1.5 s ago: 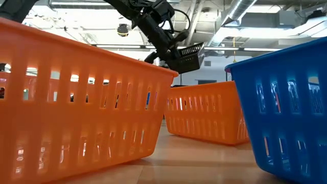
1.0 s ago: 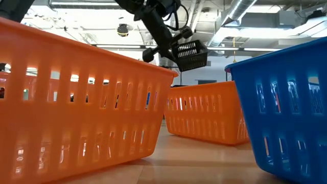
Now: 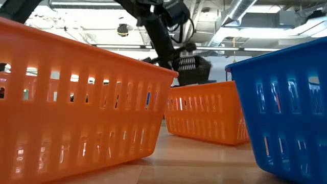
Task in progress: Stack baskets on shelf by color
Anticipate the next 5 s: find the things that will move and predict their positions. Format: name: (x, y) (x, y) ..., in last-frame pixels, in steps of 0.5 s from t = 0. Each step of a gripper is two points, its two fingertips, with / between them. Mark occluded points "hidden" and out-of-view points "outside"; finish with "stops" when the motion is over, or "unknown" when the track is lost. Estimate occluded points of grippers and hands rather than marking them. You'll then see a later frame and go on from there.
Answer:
black plastic basket: (192, 71) (190, 72) (188, 73) (189, 75) (191, 77) (190, 80) (189, 86) (189, 94) stops
robot's left gripper: (177, 76)/(177, 76) (180, 76)/(180, 76) (174, 76)/(174, 76) (173, 81)/(173, 81) (176, 83)/(176, 83) (176, 83)/(177, 83) (172, 77)/(181, 75) (184, 61)/(190, 58) (154, 25)/(155, 25) (136, 30)/(139, 29) (115, 51)/(122, 46)

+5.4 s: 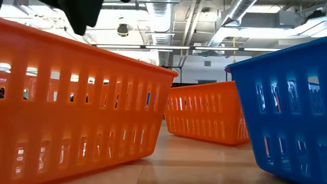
orange plastic basket: (79, 102) (79, 102) (80, 104) (81, 108) (133, 48) (157, 15) (153, 13) (163, 12) (174, 12) (184, 12) (186, 9)
robot's left gripper: (80, 38)/(87, 31) (56, 34)/(67, 20) (39, 91)/(47, 91) (39, 124)/(43, 126) (128, 54)/(128, 54) outside (142, 5)/(142, 5) (146, 13)/(146, 13) (167, 5)/(167, 5) (176, 7)/(176, 7) (179, 4)/(179, 4)
robot's right gripper: outside outside outside outside outside outside (195, 2)/(195, 2) outside (258, 0)/(258, 0) outside outside

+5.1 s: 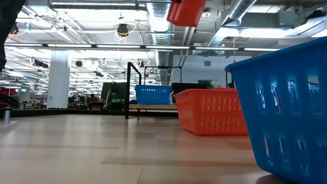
orange plastic basket: (186, 8) (187, 7) (188, 11) (196, 14) (202, 16) (216, 34) (218, 29) (220, 57) (220, 72) (221, 82) (222, 85)
robot's left gripper: (180, 2)/(180, 2) (182, 1)/(182, 1) (181, 4)/(181, 4) (187, 1)/(187, 1) (184, 3)/(189, 2) outside (143, 22)/(155, 24) (145, 33)/(156, 36) (146, 32)/(158, 34) stops
robot's right gripper: outside outside (197, 8)/(204, 5) (204, 14)/(208, 12) (206, 12)/(206, 12) (215, 28)/(215, 28) (217, 34)/(217, 34) (218, 59)/(218, 59) (221, 77)/(221, 77) (224, 86)/(224, 86) (228, 87)/(228, 87)

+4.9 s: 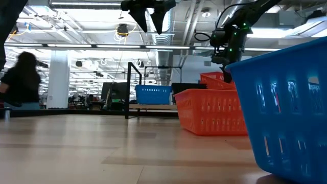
orange plastic basket: (222, 84) (224, 86) (226, 88) (227, 91) (228, 93) stops
robot's right gripper: (227, 86)/(227, 86) (232, 87)/(232, 87) (227, 85)/(229, 84) (217, 67)/(220, 67) (213, 76)/(215, 76) (216, 78)/(216, 78) (239, 67)/(239, 67) (259, 68)/(259, 68) (248, 86)/(248, 86) (229, 87)/(229, 87) (220, 76)/(220, 76)

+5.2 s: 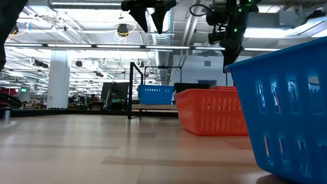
robot's left gripper: (147, 32)/(159, 34) (147, 32)/(159, 34) (147, 32)/(159, 34) (147, 32)/(159, 34) (147, 32)/(159, 34) (147, 32)/(159, 34) (147, 32)/(159, 34) (147, 32)/(160, 34) (147, 32)/(160, 34) (147, 31)/(159, 33) (143, 18)/(152, 20)
robot's right gripper: (223, 72)/(223, 72) (222, 85)/(222, 85) (232, 95)/(232, 95) (231, 97)/(231, 97) (211, 69)/(211, 69) (198, 75)/(198, 75) (197, 85)/(197, 85) (202, 88)/(202, 88) (200, 86)/(200, 86) (181, 64)/(181, 65) (187, 36)/(187, 37)

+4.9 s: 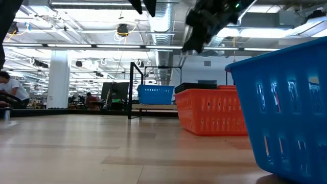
robot's left gripper: (141, 14)/(152, 17) (143, 40)/(150, 44) (154, 59)/(154, 59) (161, 69)/(161, 69) (165, 84)/(165, 84) (161, 97)/(161, 97) (151, 96)/(151, 96) (158, 94)/(158, 94) (176, 64)/(176, 64) (162, 73)/(162, 73) (166, 90)/(166, 90)
robot's right gripper: (182, 49)/(182, 49) outside outside stops

